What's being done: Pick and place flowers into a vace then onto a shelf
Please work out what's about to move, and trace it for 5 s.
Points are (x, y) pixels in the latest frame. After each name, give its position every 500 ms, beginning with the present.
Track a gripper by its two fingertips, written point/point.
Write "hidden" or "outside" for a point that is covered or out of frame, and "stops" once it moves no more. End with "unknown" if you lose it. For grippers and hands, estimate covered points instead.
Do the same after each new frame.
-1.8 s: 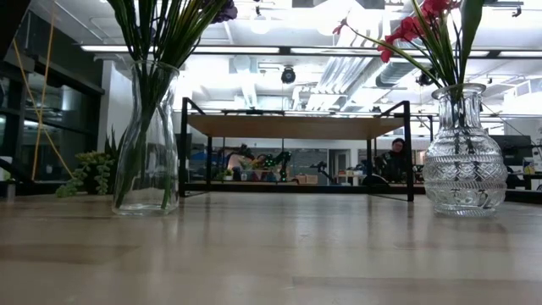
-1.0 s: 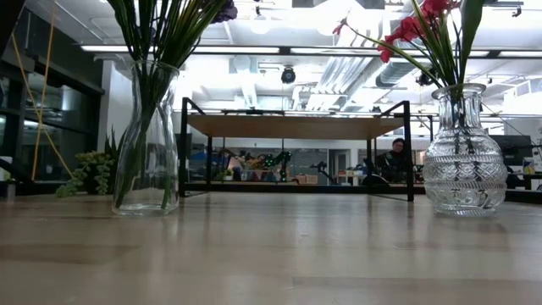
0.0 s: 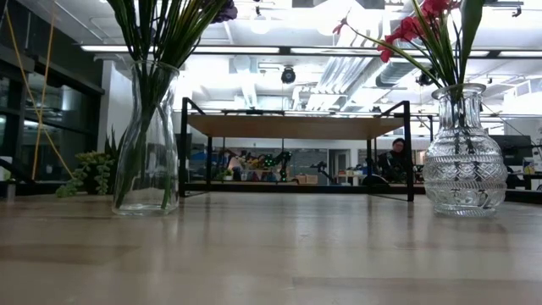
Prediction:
flower bunch with thin green leaves: hidden hidden hidden hidden hidden hidden hidden hidden (493, 12) (487, 13) (482, 16)

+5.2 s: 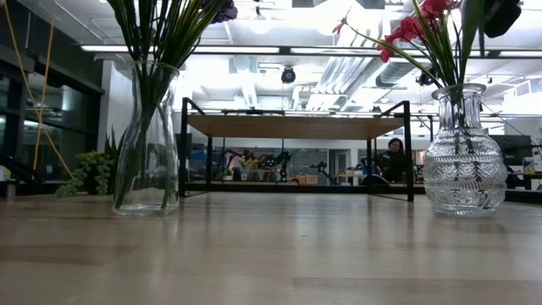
patterned round glass vase: (464, 157) (465, 157) (466, 157) (467, 157) (471, 157) (475, 157) (479, 157) stops
red flower bunch: (439, 58) (438, 57) (438, 56) (439, 56) (442, 55) (446, 55) (450, 56) stops
flower bunch with thin green leaves: (480, 17) (476, 20) (471, 23) (474, 27) (477, 35) (481, 39) (485, 42) (491, 48) (495, 55) stops
robot's right gripper: outside outside (455, 11)/(455, 11) (458, 8)/(458, 8) (458, 17)/(458, 17) (464, 19)/(462, 23) (473, 20)/(469, 27) (505, 27)/(494, 39) outside/(529, 42) outside outside

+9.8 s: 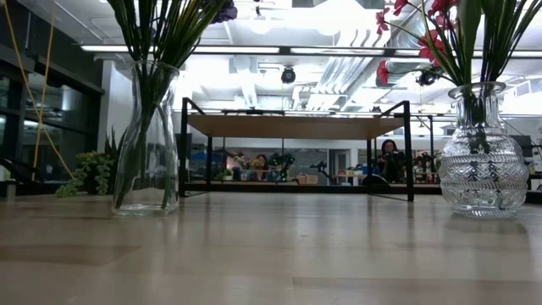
robot's left gripper: outside outside outside outside outside outside/(45, 118) (50, 124)/(95, 110) (108, 103)/(151, 87) (106, 96)/(151, 76) (105, 95)/(183, 54) (77, 104)/(169, 68)

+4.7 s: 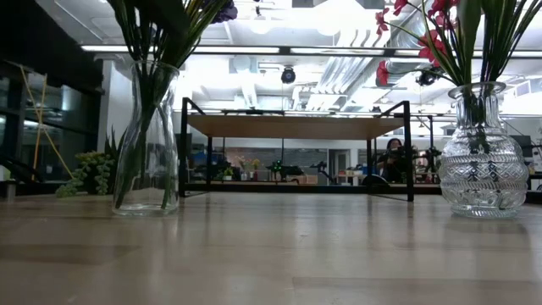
robot's left gripper: (95, 88)/(182, 38) (73, 120)/(150, 117) (144, 78)/(233, 31) (130, 100)/(219, 58) (70, 136)/(158, 116) (94, 111)/(158, 96) (126, 101)/(184, 88) (142, 110)/(199, 109) (144, 107)/(198, 112) (120, 122)/(179, 127) (129, 116)/(186, 122)

